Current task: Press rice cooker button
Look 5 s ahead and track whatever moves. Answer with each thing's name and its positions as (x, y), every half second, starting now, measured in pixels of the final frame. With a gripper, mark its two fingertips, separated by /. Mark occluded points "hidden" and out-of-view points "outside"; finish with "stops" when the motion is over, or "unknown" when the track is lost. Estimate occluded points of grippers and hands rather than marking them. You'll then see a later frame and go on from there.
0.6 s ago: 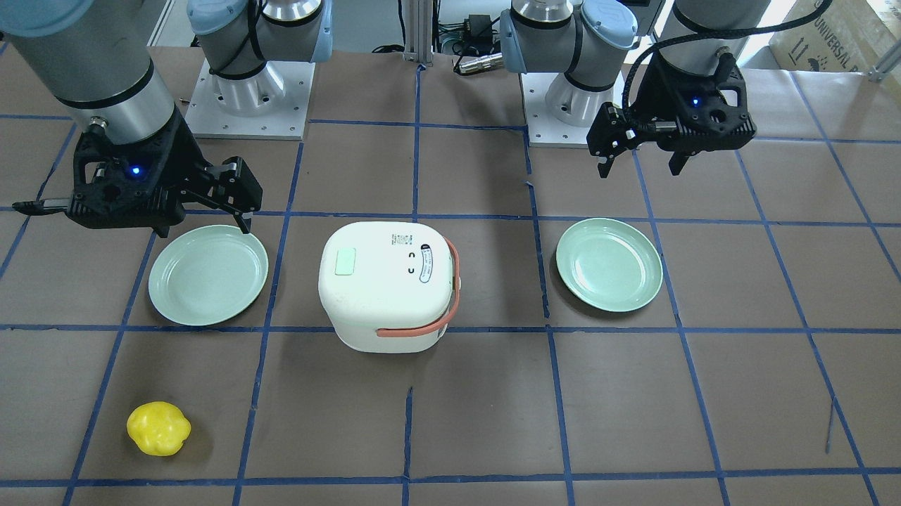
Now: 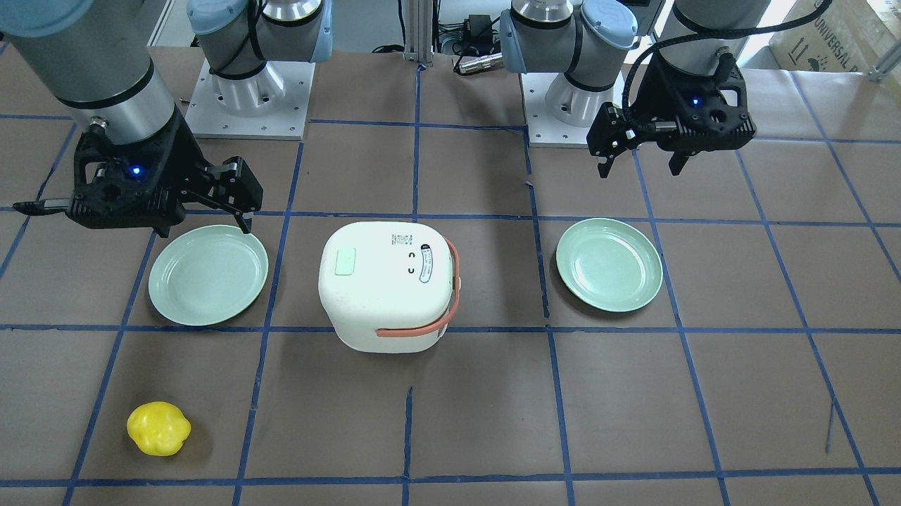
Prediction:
robot's right gripper: (246, 228)/(170, 233) (238, 234)/(198, 237) (241, 238)/(240, 238) (289, 245)/(289, 245) (321, 246)/(320, 247) (332, 258)/(332, 259) (339, 260)/(339, 260) (341, 261)/(341, 261) stops

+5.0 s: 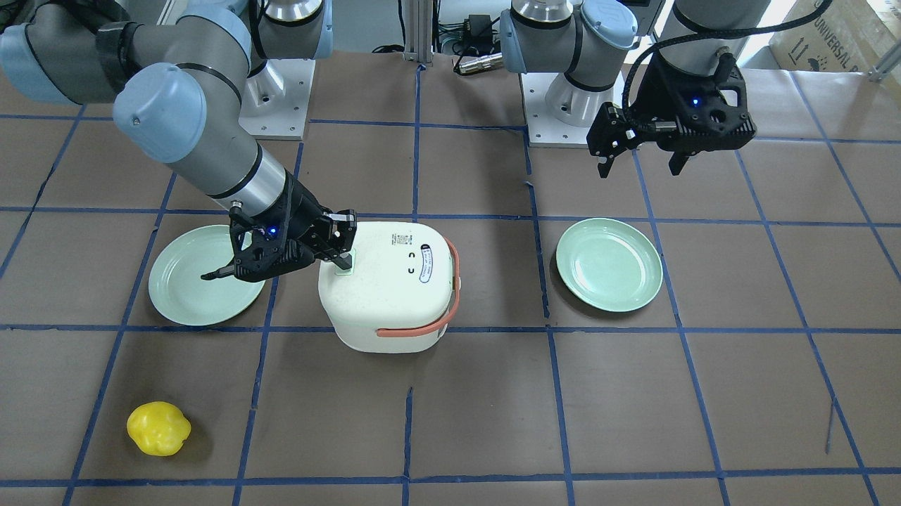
white rice cooker lid: (386, 271) (386, 271) (386, 271) (385, 270) (385, 269) (404, 258) (428, 245) (443, 236) stops
robot's right gripper: (348, 261)/(348, 261) (348, 264)/(348, 264) (349, 266)/(348, 266) (349, 269)/(348, 269) (347, 265)/(346, 265) (347, 244)/(312, 255) (310, 210)/(236, 225) (272, 203)/(193, 212) (234, 203)/(155, 207) (236, 195)/(159, 198) (238, 192)/(162, 195)

